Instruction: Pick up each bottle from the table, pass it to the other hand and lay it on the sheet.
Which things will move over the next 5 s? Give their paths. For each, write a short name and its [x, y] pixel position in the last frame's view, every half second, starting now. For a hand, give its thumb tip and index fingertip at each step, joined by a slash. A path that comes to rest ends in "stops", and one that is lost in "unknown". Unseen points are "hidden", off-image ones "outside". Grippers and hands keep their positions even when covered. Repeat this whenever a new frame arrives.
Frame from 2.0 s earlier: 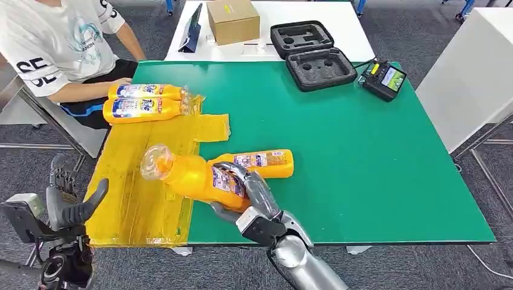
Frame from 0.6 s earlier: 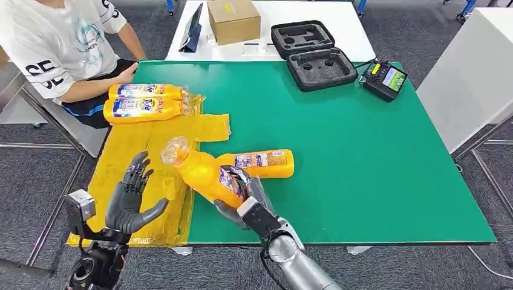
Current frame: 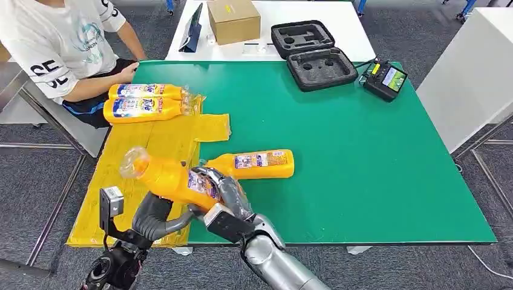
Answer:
orange detergent bottle: [175, 182] [172, 188] [172, 189] [168, 193] [162, 188] [157, 184] [148, 179] [137, 174] [132, 173] [135, 177] [136, 177]
left robot hand: [193, 211]/[173, 167] [192, 214]/[180, 165] [191, 214]/[181, 164] [187, 205]/[176, 158] [182, 194]/[165, 160] [177, 183]/[154, 162] [165, 183]/[153, 160] [152, 185]/[153, 158] [146, 188]/[155, 158] [149, 191]/[159, 163] [151, 193]/[162, 165]
right robot hand: [192, 209]/[193, 169] [189, 218]/[188, 175] [189, 220]/[188, 178] [183, 224]/[184, 183] [177, 229]/[180, 179] [170, 234]/[175, 176] [173, 232]/[188, 165] [177, 228]/[206, 151] [177, 223]/[215, 144] [173, 221]/[210, 147] [172, 224]/[206, 148]

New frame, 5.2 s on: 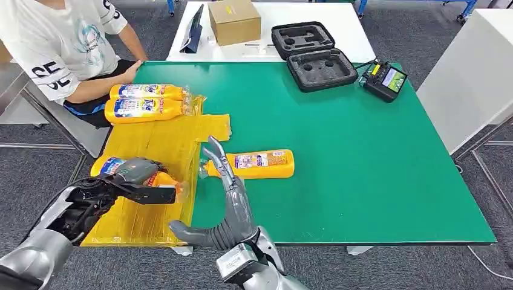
orange detergent bottle: [136, 178] [140, 179] [141, 180] [141, 180] [143, 181] [143, 181] [143, 181] [143, 181] [132, 157] [137, 132] [139, 127]
orange detergent bottle: [249, 165] [249, 165] [249, 165] [249, 165] [249, 165] [249, 165] [249, 165] [249, 165] [245, 168] [243, 171] [242, 173]
left robot hand: [152, 193]/[163, 166] [156, 201]/[172, 163] [176, 192]/[186, 162] [174, 179]/[184, 157] [131, 145]/[78, 104] [97, 152]/[37, 115] [91, 158]/[36, 120] [102, 154]/[41, 119] [110, 141]/[51, 111] [114, 141]/[56, 111] [116, 141]/[59, 111]
right robot hand: [172, 225]/[204, 149] [173, 224]/[204, 149] [172, 224]/[201, 152] [172, 226]/[200, 155] [207, 203]/[205, 151] [245, 180]/[248, 137] [258, 176]/[268, 138] [265, 181]/[273, 147] [260, 185]/[261, 151] [260, 189]/[257, 156] [263, 192]/[258, 159]
human hand on the left: [140, 62]/[137, 69] [143, 63]/[138, 70] [141, 63]/[138, 70] [139, 62]/[137, 70] [140, 60]/[137, 68] [140, 59]/[137, 67] [131, 73]/[128, 84] [108, 107]/[105, 125] [108, 135]/[93, 151] [96, 123]/[98, 149] [93, 123]/[97, 147]

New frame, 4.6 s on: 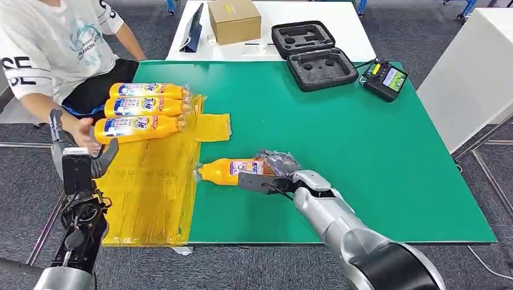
orange detergent bottle: [243, 171] [242, 174] [242, 176] [241, 178] [235, 149] [229, 120] [222, 132] [185, 171] [195, 164] [196, 163] [182, 171]
left robot hand: [115, 141]/[57, 111] [116, 141]/[59, 111] [117, 140]/[61, 111] [119, 140]/[63, 111] [119, 154]/[72, 130] [120, 168]/[80, 150] [137, 172]/[101, 156] [165, 178]/[136, 150] [182, 191]/[161, 155] [192, 198]/[177, 157] [192, 195]/[178, 156]
right robot hand: [261, 190]/[256, 157] [263, 193]/[258, 159] [266, 196]/[260, 161] [269, 199]/[261, 163] [255, 181]/[261, 145] [242, 163]/[261, 128] [229, 177]/[252, 143] [204, 214]/[217, 173] [211, 208]/[226, 169] [211, 208]/[226, 168] [201, 214]/[212, 173]
human hand on the left: [93, 120]/[99, 149] [94, 123]/[97, 146] [94, 127]/[95, 144] [95, 130]/[94, 141] [95, 132]/[95, 142] [95, 134]/[96, 143] [95, 126]/[96, 135] [96, 127]/[98, 137] [96, 125]/[97, 135] stops
human hand on the right: [143, 64]/[149, 68] [143, 64]/[149, 68] [143, 65]/[150, 69] [143, 65]/[150, 69] [143, 64]/[149, 68] [143, 64]/[149, 68] [143, 64]/[149, 68] [143, 64]/[149, 68] [143, 64]/[149, 68] [150, 55]/[156, 57] [167, 31]/[174, 29]

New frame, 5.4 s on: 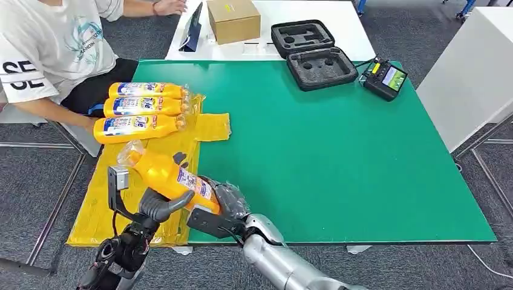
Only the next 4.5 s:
orange detergent bottle: [172, 178] [167, 178] [164, 179] [155, 169] [139, 159] [117, 158] [130, 168] [132, 172] [135, 177] [136, 180]
cardboard box: [233, 20] [233, 20] [240, 18] stops
left robot hand: [192, 193]/[180, 155] [188, 190]/[177, 157] [185, 189]/[176, 161] [173, 174]/[163, 151] [157, 160]/[140, 143] [140, 166]/[111, 147] [143, 184]/[153, 151] [147, 189]/[159, 155] [150, 195]/[164, 159] [152, 198]/[168, 161]
right robot hand: [192, 219]/[200, 177] [188, 218]/[198, 176] [186, 217]/[196, 175] [187, 215]/[188, 166] [197, 213]/[189, 151] [226, 216]/[215, 129] [194, 223]/[199, 138] [180, 227]/[191, 143] [166, 231]/[182, 148] [158, 233]/[177, 151]
human hand on the left: [97, 121]/[98, 132] [133, 59]/[141, 74] [166, 27]/[183, 45] [172, 28]/[189, 44] [174, 28]/[190, 42] [168, 30]/[182, 43] [142, 41]/[152, 47] [139, 54]/[144, 60] [136, 66]/[136, 73] [134, 74]/[131, 81]
human hand on the right: [180, 13]/[188, 7] [197, 18]/[205, 12] [209, 19]/[217, 18] [214, 22]/[220, 21] [214, 24]/[220, 23] [212, 22]/[218, 20] [202, 20]/[210, 16] stops

